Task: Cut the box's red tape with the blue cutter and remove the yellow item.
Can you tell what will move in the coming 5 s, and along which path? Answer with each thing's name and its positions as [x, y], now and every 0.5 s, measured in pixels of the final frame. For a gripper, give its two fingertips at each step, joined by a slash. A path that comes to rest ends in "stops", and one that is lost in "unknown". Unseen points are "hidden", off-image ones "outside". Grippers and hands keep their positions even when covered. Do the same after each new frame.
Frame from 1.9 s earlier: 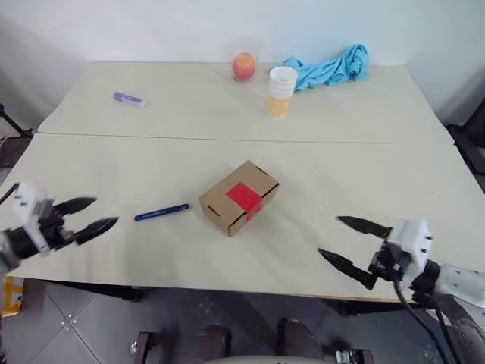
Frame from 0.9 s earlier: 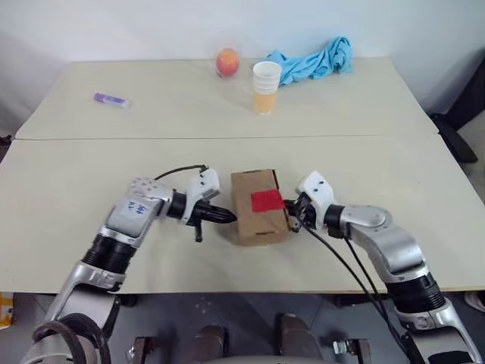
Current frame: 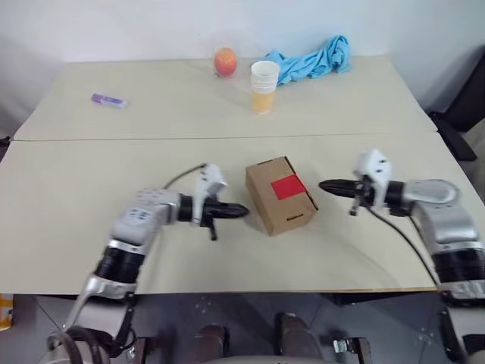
cardboard box with red tape: [280, 196] [280, 196] [280, 196] [280, 196] [285, 197] [286, 198] [286, 198] [286, 198] [286, 198] [290, 199] [297, 200]
blue cutter: hidden [150, 212] [150, 212] [150, 212] [155, 211] [173, 209] [189, 218] [192, 224] [194, 223] [227, 249] [269, 261]
left gripper: [249, 210]/[249, 212] [118, 207]/[130, 222] [90, 205]/[104, 230] [130, 202]/[136, 228] [142, 209]/[144, 220] [164, 211]/[164, 216] [179, 215]/[178, 232] [180, 209]/[180, 240] [180, 216]/[180, 227] [213, 243]/[211, 251] [249, 255]/[247, 262]
right gripper: [318, 184]/[318, 186] [316, 187]/[308, 217] [319, 202]/[307, 249] [338, 218]/[327, 271] [346, 218]/[331, 270] [346, 216]/[329, 269] [341, 215]/[326, 267] [337, 215]/[322, 267] [335, 214]/[321, 265] [321, 242]/[313, 294] [304, 262]/[301, 276]

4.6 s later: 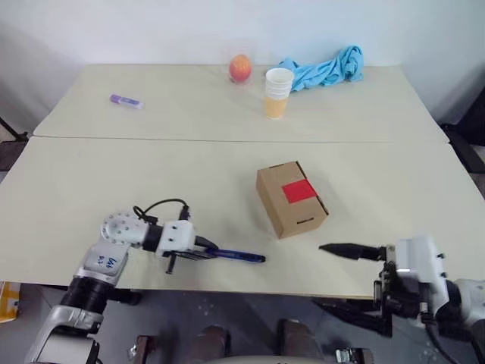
blue cutter: [234, 255] [278, 263] [282, 264] [281, 264] [279, 262] [271, 246] [288, 240] [289, 243] [289, 243] [289, 240] [317, 201]
left gripper: [219, 248]/[217, 256] [256, 256]/[255, 263] [260, 256]/[259, 263] [259, 256]/[258, 263] [257, 256]/[256, 262] [249, 238]/[249, 247] [266, 232]/[265, 241] [268, 234]/[267, 243] [268, 235]/[268, 244] [270, 218]/[272, 245] [279, 205]/[280, 220]
right gripper: [318, 247]/[311, 300] [300, 266]/[298, 270] [299, 262]/[299, 266] [279, 261]/[280, 265] [277, 268]/[275, 272] [325, 249]/[312, 264] [303, 242]/[286, 252] [293, 240]/[289, 243] [293, 240]/[289, 243] [305, 238]/[303, 241] [331, 197]/[329, 200]

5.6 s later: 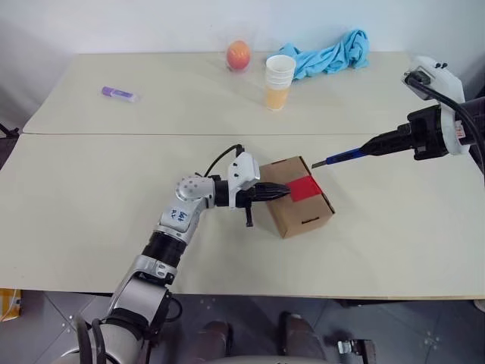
blue cutter: [349, 155] [346, 150] [343, 157] [340, 148] [336, 153] [331, 162] [325, 162] [321, 165] [326, 175] [334, 189] [368, 166]
left gripper: [290, 189]/[290, 191] [294, 187]/[294, 189] [293, 186]/[293, 188] [292, 184]/[292, 187] [290, 184]/[290, 186] [290, 184]/[290, 186] [289, 183]/[289, 185] [289, 184]/[289, 186] [290, 184]/[290, 186] [290, 184]/[290, 186] [280, 184]/[280, 187]
right gripper: [361, 148]/[360, 151] [359, 142]/[357, 145] [353, 149]/[352, 152] [352, 140]/[350, 143] [346, 146]/[345, 149] [341, 154]/[339, 157] [335, 155]/[333, 158] [328, 156]/[327, 159] [333, 166]/[332, 169] [341, 179]/[341, 182] [384, 156]/[383, 159]

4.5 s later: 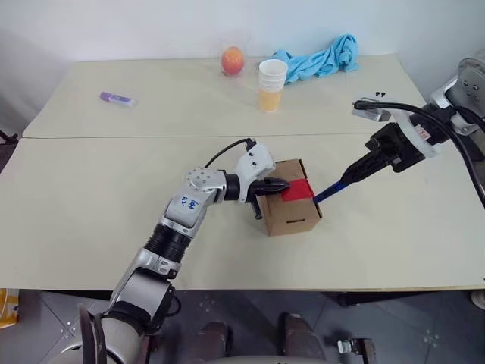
cardboard box with red tape: [289, 197] [289, 197] [289, 197] [286, 197] [281, 199] [265, 204] [250, 208] [251, 208] stops
blue cutter: [334, 189] [368, 166] [394, 168] [385, 187] [383, 191] [380, 190] stops
left gripper: [290, 184]/[290, 186] [280, 184]/[280, 187] [240, 183]/[240, 185] [241, 197]/[241, 199] [252, 204]/[252, 206] [239, 212]/[239, 214] [224, 218]/[224, 220] [236, 209]/[236, 212] [248, 201]/[248, 203] [253, 197]/[253, 200] [254, 198]/[254, 200]
right gripper: [341, 179]/[341, 182] [384, 156]/[383, 159] [403, 168]/[402, 171] [389, 164]/[376, 175] [319, 185]/[316, 190] [286, 199]/[286, 202] [273, 203]/[271, 207] [281, 199]/[271, 206] [289, 195]/[271, 205] [291, 193]/[272, 204] [288, 190]/[272, 201]

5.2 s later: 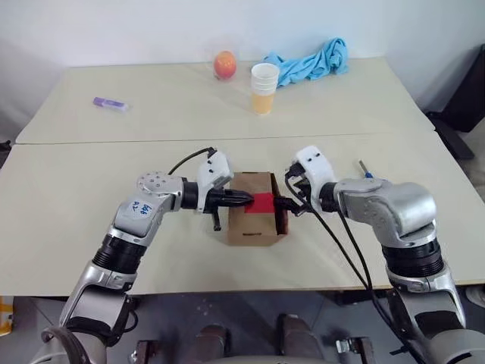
cardboard box with red tape: [255, 209] [266, 207] [271, 206] [270, 206] [269, 206] [266, 205] [263, 204] [259, 203] [257, 203] [271, 199] [289, 192]
blue cutter: [380, 190] [380, 190] [381, 190] [380, 190] [379, 190] hidden hidden [369, 187] [371, 188] [374, 188] [377, 189]
left gripper: [254, 198]/[254, 200] [258, 199]/[258, 202] [262, 199]/[262, 201] [264, 197]/[264, 199] [266, 195]/[266, 197] [250, 193]/[250, 195] [237, 194]/[237, 196] [230, 198]/[230, 200] [229, 197]/[229, 199] [245, 192]/[245, 194] [270, 196]/[270, 198]
right gripper: [286, 189]/[271, 200] [293, 185]/[278, 194] [297, 181]/[280, 190] [298, 182]/[288, 187] [299, 183]/[296, 184] [297, 188]/[295, 190] [292, 192]/[290, 194] [280, 197]/[279, 200] [276, 198]/[275, 201] [291, 192]/[289, 195] [306, 184]/[305, 187]

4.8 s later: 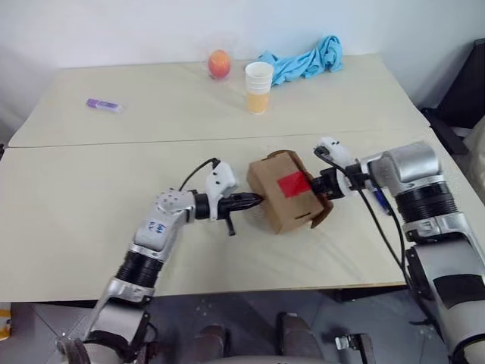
cardboard box with red tape: [289, 192] [289, 192] [292, 192] [303, 189] [311, 190] [307, 190] [306, 193] [304, 196] [302, 201] [295, 202] [291, 202]
blue cutter: [376, 189] [378, 189] [379, 189] [386, 193] stops
yellow and white egg-shaped item: hidden hidden hidden hidden hidden hidden hidden hidden [271, 201] [266, 202] [261, 202]
left gripper: [264, 197]/[264, 199] [279, 194]/[279, 196] [281, 195]/[281, 197] [277, 197]/[277, 200] [279, 211]/[279, 213] [281, 209]/[281, 211] [293, 198]/[293, 200] [306, 192]/[306, 194] [278, 209]/[278, 211] [261, 211]/[261, 213] [249, 214]/[249, 216]
right gripper: [307, 185]/[306, 188] [304, 183]/[303, 186] [308, 185]/[307, 188] [317, 179]/[316, 182] [324, 175]/[323, 177] [319, 174]/[318, 176] [319, 176]/[318, 179] [318, 179]/[318, 182] [331, 179]/[331, 182] [328, 183]/[328, 186] [322, 184]/[321, 187]

